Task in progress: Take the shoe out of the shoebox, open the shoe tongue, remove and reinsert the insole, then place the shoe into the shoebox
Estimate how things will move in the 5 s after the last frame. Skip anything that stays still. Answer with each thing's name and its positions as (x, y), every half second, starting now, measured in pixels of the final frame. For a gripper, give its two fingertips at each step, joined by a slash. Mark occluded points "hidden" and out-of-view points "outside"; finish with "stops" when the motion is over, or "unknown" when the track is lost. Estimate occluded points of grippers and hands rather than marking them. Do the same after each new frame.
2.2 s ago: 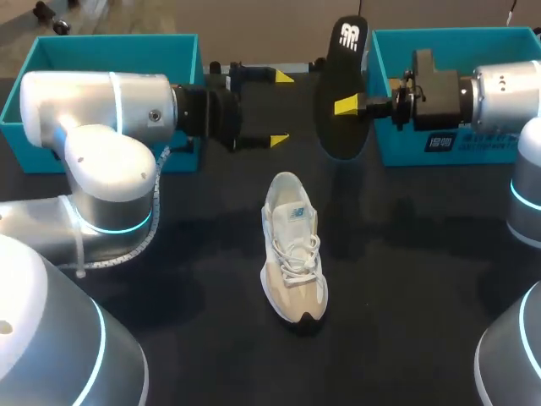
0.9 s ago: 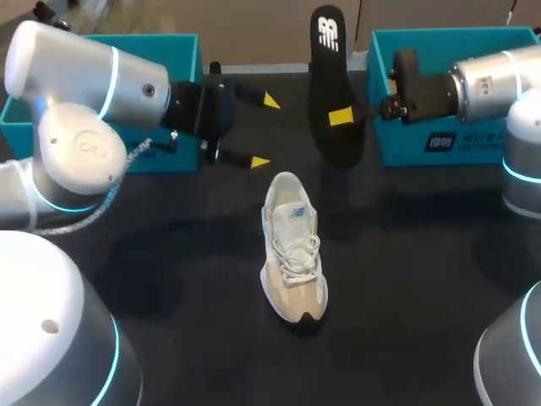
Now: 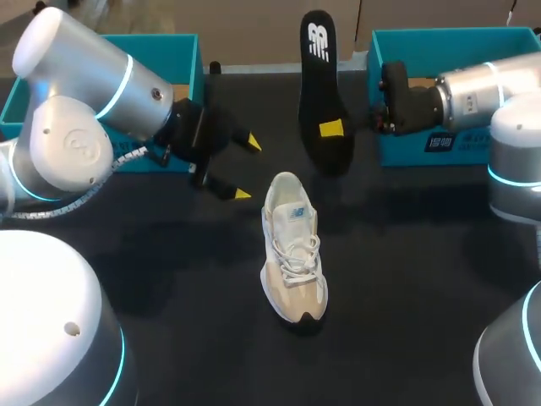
black insole: (324, 97) (308, 110) (303, 113) (289, 120) (281, 131) (280, 140) (281, 148) (282, 157) (284, 165) (285, 168) (286, 181)
robot's left gripper: (256, 154)/(247, 195) (248, 168)/(240, 207) (245, 185)/(239, 224) (244, 190)/(241, 228) (248, 189)/(246, 227) (254, 185)/(252, 224) (256, 183)/(256, 222) stops
robot's right gripper: (320, 132)/(320, 131) (304, 143)/(303, 143) (300, 145)/(299, 145) (285, 153)/(285, 152) (276, 163)/(276, 163) (276, 171)/(276, 170) (277, 177)/(277, 177) (279, 185)/(278, 185) (280, 194)/(279, 193) (281, 194)/(281, 194) (282, 209)/(282, 209)

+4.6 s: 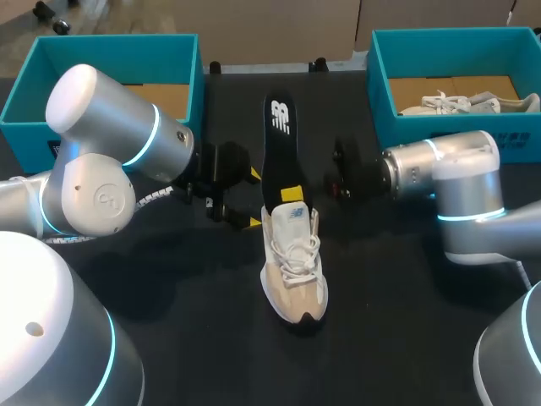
black insole: (285, 168) (286, 184) (286, 183) (286, 182) (287, 182) (287, 188) (287, 194) (288, 198) (289, 198) (289, 202) (288, 209)
robot's right gripper: (282, 197)/(281, 197) (282, 210)/(282, 210) (283, 208)/(283, 208) (281, 203)/(280, 200) (278, 196)/(277, 193) (280, 195)/(280, 194) (281, 203)/(281, 203) (281, 220)/(281, 220) (278, 206)/(279, 205) (275, 206)/(275, 206) (273, 220)/(273, 220)

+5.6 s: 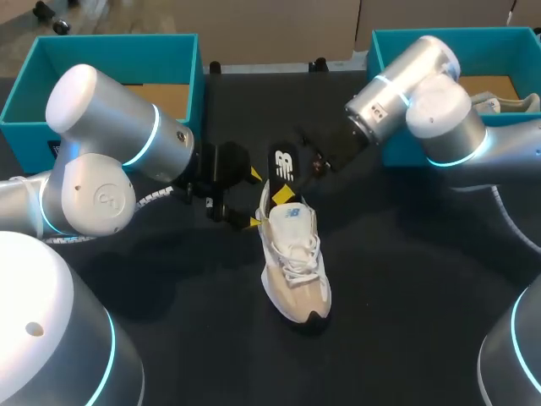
black insole: (289, 211) (289, 211) (287, 223) (288, 223) (289, 229) (290, 238) (290, 235) (290, 236) (291, 240) stops
robot's right gripper: (276, 204)/(276, 204) (283, 202)/(283, 202) (278, 216)/(279, 216) (278, 208)/(278, 209) (280, 206)/(280, 206) (279, 219)/(279, 219) (276, 209)/(277, 210) (276, 210)/(276, 210) (276, 215)/(277, 216) (278, 203)/(280, 204) (280, 207)/(281, 207)

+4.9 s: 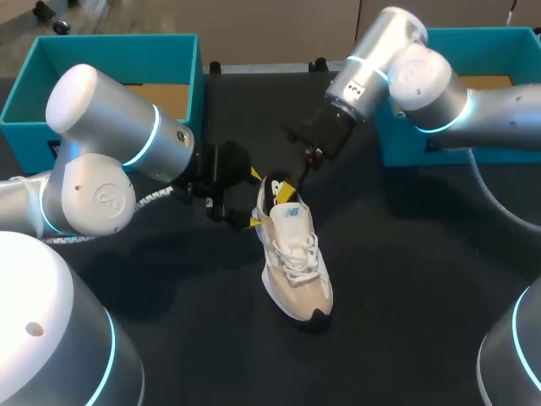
robot's left gripper: (257, 185)/(257, 223) (257, 185)/(257, 223) (257, 185)/(257, 223) (257, 185)/(257, 223) (257, 185)/(257, 223) (257, 185)/(257, 223) (250, 177)/(248, 215) (236, 164)/(233, 203) (214, 138)/(208, 177) (195, 115)/(187, 153) (194, 115)/(186, 153)
robot's right gripper: (280, 204)/(281, 204) (279, 219)/(279, 219) (278, 212)/(280, 213) (276, 201)/(280, 202) (274, 181)/(278, 180) (283, 177)/(286, 176) (291, 184)/(291, 183) (298, 187)/(298, 187) (301, 191)/(301, 191) (302, 188)/(302, 188) (287, 186)/(287, 186)

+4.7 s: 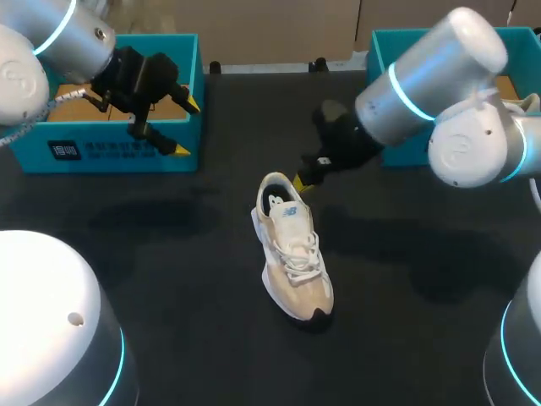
robot's right gripper: (296, 189)/(296, 189) (283, 186)/(283, 186) (283, 186)/(283, 186) (273, 201)/(273, 201) (270, 204)/(270, 204) (275, 215)/(275, 215) (268, 200)/(268, 200) (269, 209)/(269, 209) (274, 218)/(274, 218) (270, 208)/(270, 208) (270, 217)/(270, 217)

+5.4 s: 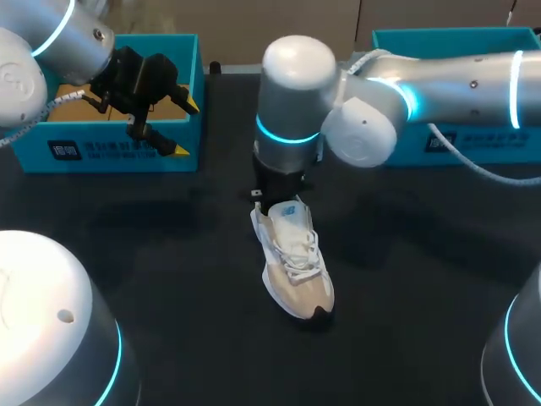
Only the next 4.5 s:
robot's right gripper: (272, 222)/(272, 222) (276, 223)/(276, 223) (288, 222)/(288, 222) (289, 218)/(289, 218) (280, 204)/(280, 204) (271, 208)/(271, 208) (266, 208)/(266, 208) (266, 213)/(266, 213) (267, 220)/(267, 220) (269, 223)/(269, 223)

